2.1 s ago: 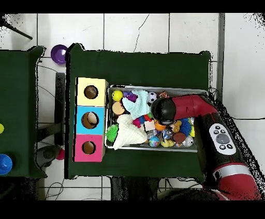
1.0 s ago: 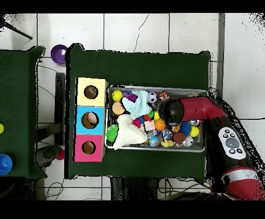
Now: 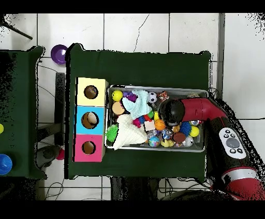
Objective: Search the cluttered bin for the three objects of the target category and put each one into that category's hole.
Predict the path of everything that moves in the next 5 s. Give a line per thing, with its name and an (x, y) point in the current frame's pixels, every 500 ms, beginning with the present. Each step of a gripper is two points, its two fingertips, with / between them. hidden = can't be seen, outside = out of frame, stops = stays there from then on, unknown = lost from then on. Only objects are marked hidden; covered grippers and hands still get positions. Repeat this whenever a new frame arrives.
multicolored patterned soft toy: hidden hidden hidden hidden hidden hidden (161, 117) (156, 114) (140, 108) (124, 104) hidden
small orange basketball: (160, 125) (160, 125) (160, 125) (158, 124) (158, 124) (157, 126) (150, 126) (138, 121) stops
robot gripper: (162, 107)/(163, 120) (162, 107)/(163, 121) (160, 108)/(162, 121) (159, 108)/(161, 121) (159, 109)/(160, 119) (157, 110)/(159, 117) (156, 108)/(158, 116) (151, 104)/(153, 112) (135, 99)/(137, 107) (116, 96)/(118, 104) (106, 96)/(108, 104)

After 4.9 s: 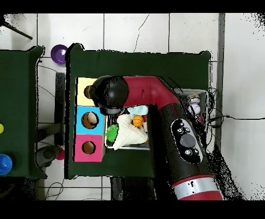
robot gripper: (107, 96)/(108, 104) (106, 97)/(107, 104) (100, 97)/(102, 105) (91, 95)/(92, 103) (85, 94)/(86, 101) (87, 91)/(86, 98) (92, 89)/(89, 96) (94, 90)/(89, 95) (92, 90)/(86, 94) stops

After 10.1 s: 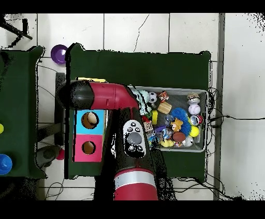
robot gripper: (89, 89)/(87, 95) (88, 88)/(86, 95) (88, 88)/(88, 96) (89, 88)/(90, 96) (88, 87)/(90, 95) (87, 86)/(90, 93) (87, 87)/(91, 94) (88, 88)/(92, 95) stops

